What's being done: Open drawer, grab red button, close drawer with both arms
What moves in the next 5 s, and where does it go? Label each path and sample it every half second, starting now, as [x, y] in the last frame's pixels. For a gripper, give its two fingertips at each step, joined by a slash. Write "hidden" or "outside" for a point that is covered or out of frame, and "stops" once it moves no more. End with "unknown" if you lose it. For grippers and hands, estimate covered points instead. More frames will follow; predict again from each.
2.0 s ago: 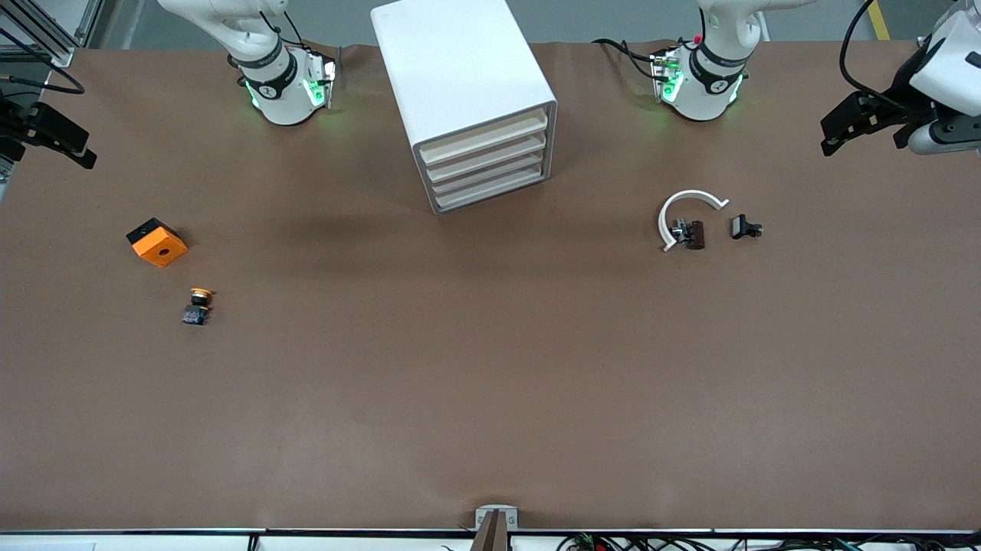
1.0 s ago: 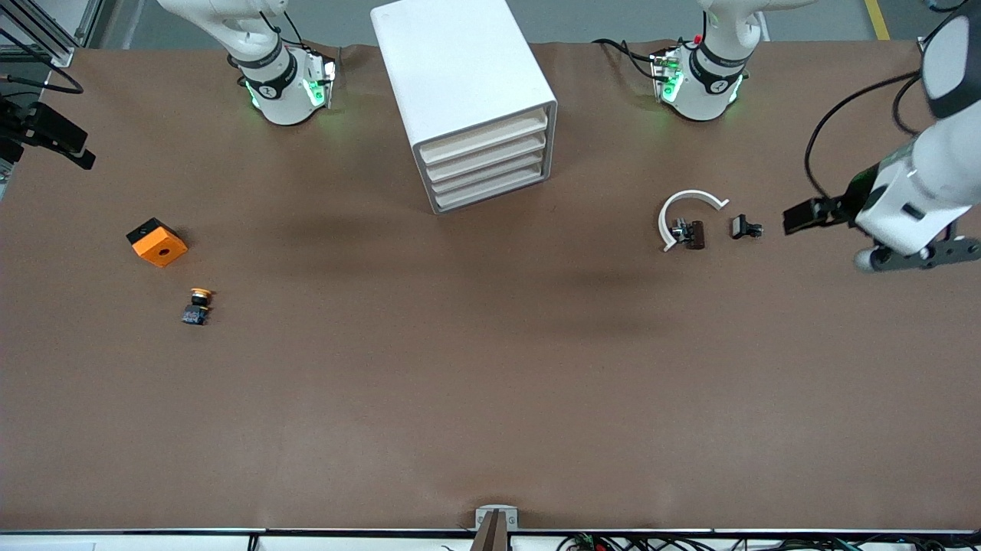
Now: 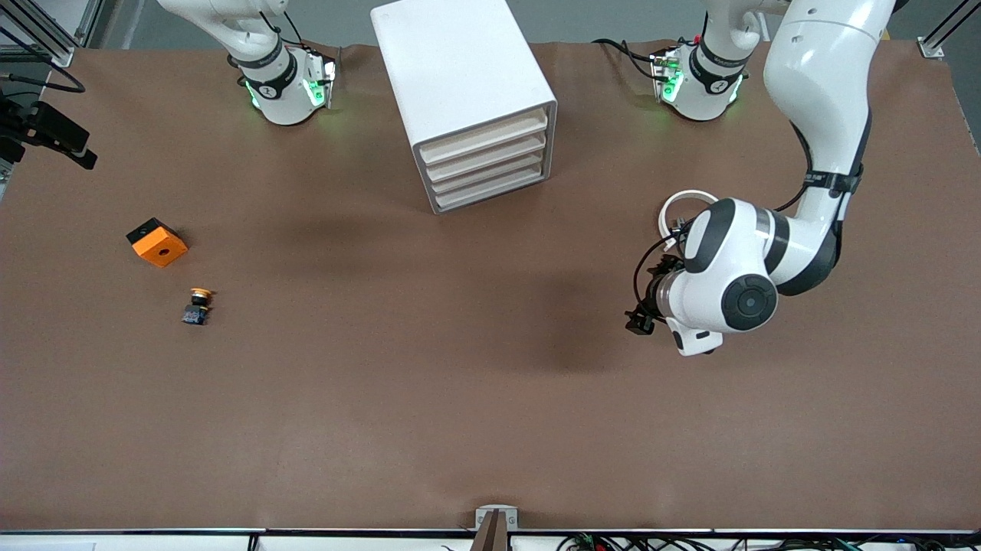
white drawer: [468, 104] [468, 104] [468, 104] [468, 104] [468, 104] [468, 104] [476, 123] [490, 158] [495, 173] stops
robot's left gripper: [629, 313]/[649, 273] [572, 275]/[577, 234] [527, 226]/[523, 193] [500, 180]/[495, 161] [496, 166]/[493, 152] [490, 153]/[489, 149] [498, 169]/[497, 165] [513, 203]/[512, 199] [523, 231]/[521, 216] [553, 271]/[548, 235] [622, 309]/[628, 264]
robot's right gripper: [25, 157]/[92, 164] [47, 166]/[113, 171] [83, 178]/[148, 178] [139, 167]/[205, 168] [215, 141]/[276, 154] [279, 129]/[331, 153] [338, 130]/[381, 163] [395, 143]/[429, 180] [444, 153]/[479, 186] [473, 157]/[507, 186] [486, 163]/[517, 193]

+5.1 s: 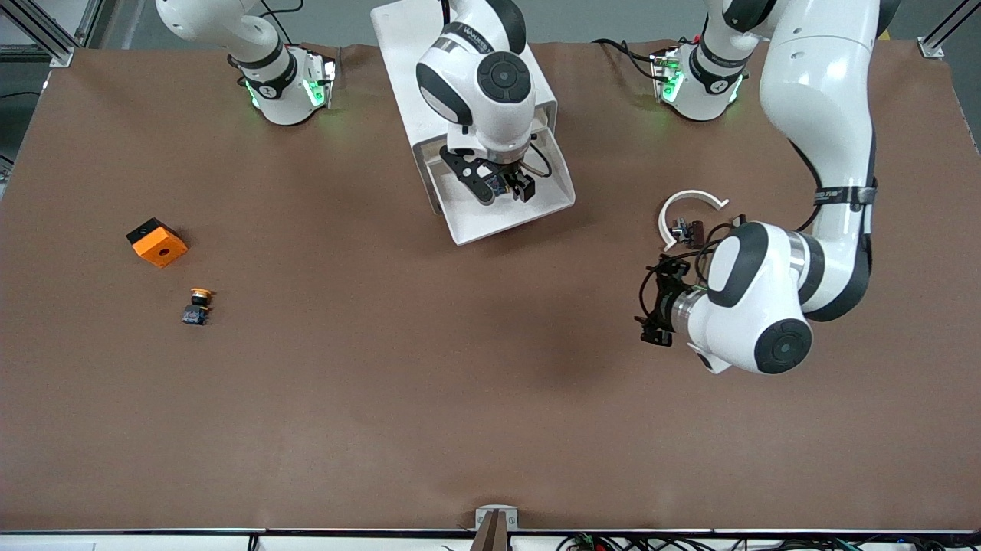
white drawer: [495, 173] [495, 173] [495, 173] [495, 173] [495, 173] [494, 170] [486, 150] [470, 110] stops
red push button: [504, 181] [504, 181] [504, 181] [501, 180] [451, 179] [313, 216] [224, 258] [203, 304] [217, 310] stops
robot's left gripper: [637, 315]/[647, 269] [679, 319]/[715, 282] [660, 302]/[708, 281] [617, 280]/[663, 269] [578, 266]/[620, 258] [546, 238]/[586, 230] [519, 212]/[559, 203] [495, 177]/[534, 170] [489, 167]/[527, 158] [515, 215]/[551, 197] [622, 289]/[656, 258]
robot's right gripper: [487, 163]/[516, 194] [480, 168]/[505, 200] [486, 180]/[497, 195] [488, 180]/[498, 195] [430, 174]/[444, 190] [278, 212]/[301, 220] [196, 284]/[218, 285] [189, 319]/[209, 319] [206, 324]/[225, 323] stops

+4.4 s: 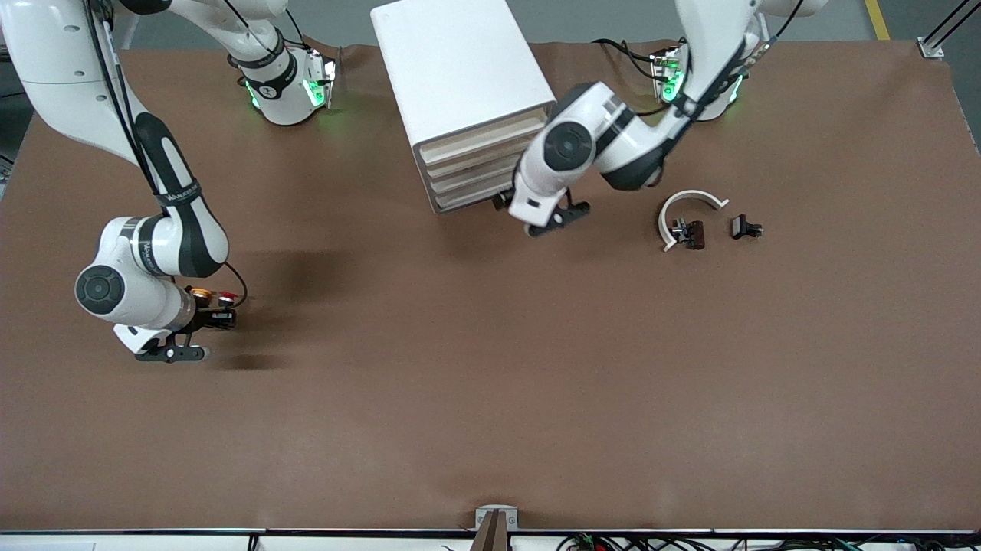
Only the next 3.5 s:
robot's left gripper: [506, 203]/[542, 187] [607, 281]/[641, 251] [722, 322]/[764, 294] [824, 289]/[882, 270] [860, 205]/[927, 196] [839, 171]/[905, 165] [818, 164]/[884, 159] [818, 169]/[883, 164]
robot's right gripper: [210, 323]/[228, 323] [209, 323]/[228, 323] [197, 316]/[237, 316] [175, 297]/[220, 297] [134, 253]/[187, 254] [79, 202]/[140, 205] [35, 158]/[102, 162] [28, 157]/[95, 161]

